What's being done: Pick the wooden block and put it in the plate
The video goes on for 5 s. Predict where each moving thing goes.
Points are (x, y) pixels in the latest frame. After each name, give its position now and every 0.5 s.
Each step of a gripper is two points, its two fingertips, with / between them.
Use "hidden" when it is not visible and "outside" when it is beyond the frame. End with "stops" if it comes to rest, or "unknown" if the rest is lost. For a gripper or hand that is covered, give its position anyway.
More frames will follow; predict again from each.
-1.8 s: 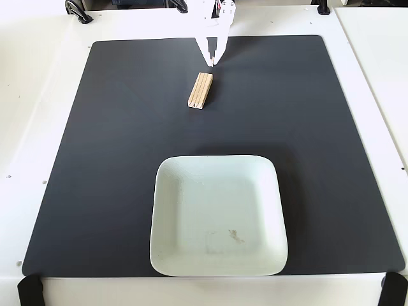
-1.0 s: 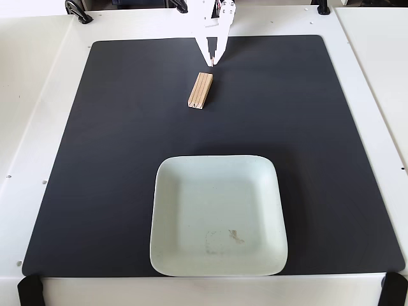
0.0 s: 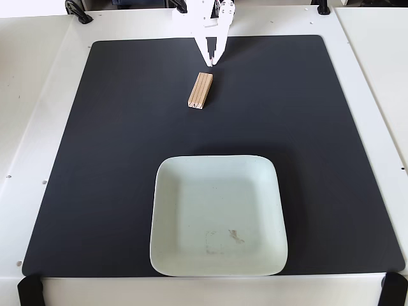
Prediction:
wooden block: (200, 91) (200, 91) (200, 91) (200, 91) (200, 91) (200, 91) (200, 91) (198, 91) (198, 77) (211, 78) (222, 116)
white robot gripper: (210, 66)/(214, 64) (201, 51)/(204, 49) (192, 36)/(195, 34) (181, 56)/(202, 56) (179, 77)/(211, 78) (183, 85)/(213, 86) (185, 91)/(213, 91) (190, 94)/(210, 94) (189, 81)/(209, 81) (200, 84)/(224, 83) (209, 112)/(246, 108)

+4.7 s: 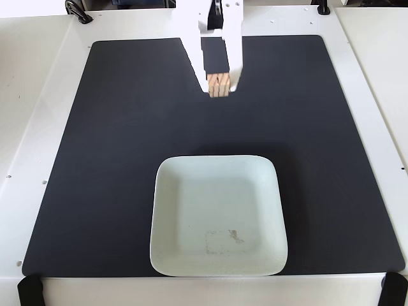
wooden block: (219, 85) (224, 137) (229, 189) (216, 203) (213, 204) stops
white robot gripper: (207, 92)/(232, 91) (210, 126)/(255, 120) (213, 161)/(278, 148) (214, 168)/(235, 163) (211, 151)/(216, 149) (214, 107)/(217, 105) (216, 67)/(220, 65) stops

